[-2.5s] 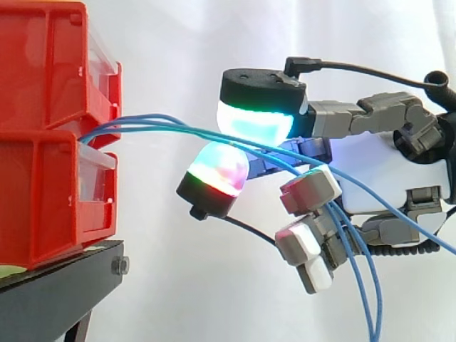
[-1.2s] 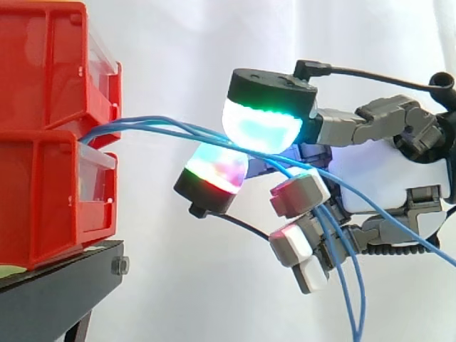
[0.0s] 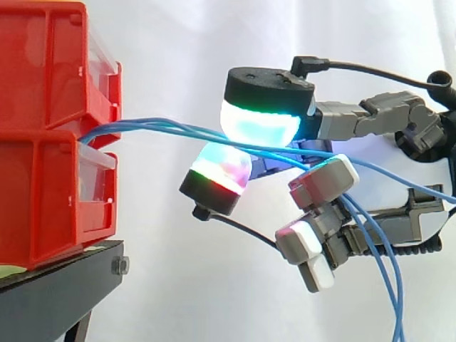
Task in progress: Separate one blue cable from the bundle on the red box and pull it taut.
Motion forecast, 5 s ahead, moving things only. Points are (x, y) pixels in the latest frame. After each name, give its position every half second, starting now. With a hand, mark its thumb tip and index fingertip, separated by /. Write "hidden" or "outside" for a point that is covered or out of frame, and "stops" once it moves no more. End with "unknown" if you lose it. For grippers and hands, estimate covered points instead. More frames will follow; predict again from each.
blue cable: (291, 160) (291, 160) (290, 162) (288, 164) (294, 160) (296, 158) (297, 158) (299, 159) (300, 158) stops
blue cable: (269, 149) (269, 148) (270, 149) (272, 157) (277, 170) (276, 168) (275, 166) (274, 166) (274, 165) (272, 163) (271, 159)
five-fingered robot hand: (244, 138)/(231, 147) (243, 138)/(231, 147) (243, 139)/(232, 148) (252, 145)/(241, 152) (289, 155)/(276, 162) (296, 153)/(284, 161) (295, 153)/(284, 160) (294, 153)/(284, 161) (292, 151)/(284, 161) (289, 149)/(284, 161) (287, 146)/(284, 160)

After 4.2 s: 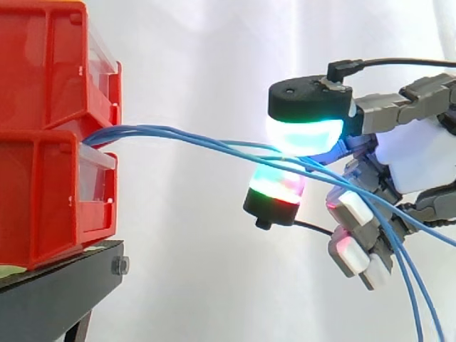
blue cable: (300, 157) (301, 157) (304, 156) (305, 157) (302, 158) (290, 158) (283, 141) (286, 127) (288, 120) (291, 120) (294, 123)
blue cable with tape mark: (294, 161) (288, 159) (295, 159) (302, 159) (300, 162) (281, 172) (270, 165) (278, 150) (280, 144) (283, 144) (286, 144)
blue cable: (274, 165) (272, 162) (271, 157) (270, 155) (267, 165) (240, 211) (161, 207) (163, 208) (150, 209) (152, 211) (155, 213)
five-fingered robot hand: (291, 150)/(284, 161) (288, 148)/(284, 161) (285, 145)/(285, 159) (288, 148)/(286, 160) (291, 153)/(287, 162) (288, 158)/(283, 166) (274, 139)/(269, 145) (278, 122)/(273, 130) (276, 105)/(277, 122) (275, 108)/(278, 122) (276, 116)/(278, 124)

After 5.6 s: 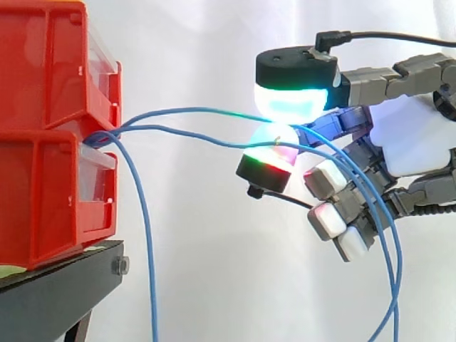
blue cable: (295, 126) (292, 127) (289, 129) (290, 130) (294, 132) (289, 130) (284, 129) stops
blue cable with tape mark: (289, 145) (253, 175) (217, 205) (185, 223) (162, 219) (158, 217) stops
blue cable: (145, 214) (148, 215) (151, 216) (157, 216) stops
robot's hand: (309, 144) (311, 158) (291, 171) (279, 173) (281, 173) (286, 171) (290, 170) (294, 168) stops

